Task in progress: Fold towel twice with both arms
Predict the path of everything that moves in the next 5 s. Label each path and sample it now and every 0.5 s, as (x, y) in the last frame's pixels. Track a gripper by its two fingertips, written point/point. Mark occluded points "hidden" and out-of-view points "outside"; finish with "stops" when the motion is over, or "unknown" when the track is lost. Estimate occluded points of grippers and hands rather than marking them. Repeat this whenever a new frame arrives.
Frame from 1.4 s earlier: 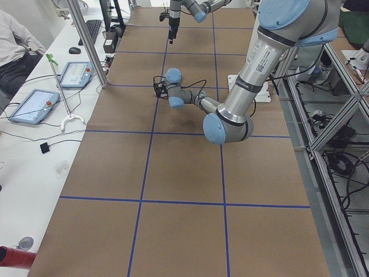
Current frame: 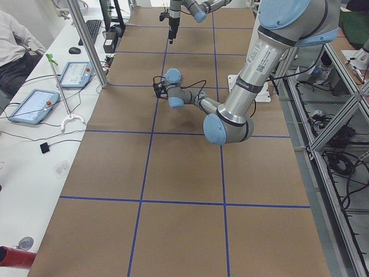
pink and grey towel: (172, 98) (172, 99) (172, 101) (173, 102) (174, 102) (174, 97) (175, 93) stops
robot's left gripper: (169, 96)/(169, 95) (169, 97)/(169, 97) (173, 104)/(173, 104) (176, 109)/(176, 109) (176, 102)/(176, 102) (178, 92)/(178, 91) (178, 82)/(178, 82) (177, 77)/(177, 76) (175, 78)/(175, 77) (176, 80)/(175, 70) (175, 91)/(176, 79)

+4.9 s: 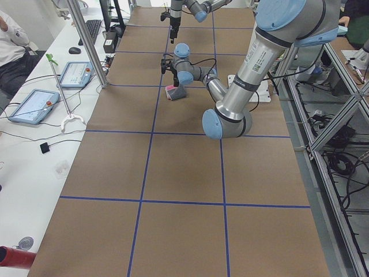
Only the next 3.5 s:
robot's left gripper: (175, 85)/(175, 73) (177, 105)/(180, 94) (173, 129)/(179, 117) (168, 154)/(176, 141) (169, 182)/(174, 164) (170, 194)/(178, 175) (174, 195)/(180, 175) (173, 198)/(179, 177)
robot's right gripper: (173, 44)/(176, 39) (175, 39)/(177, 33) (182, 22)/(181, 16) (191, 11)/(190, 5) (191, 8)/(190, 2) stops

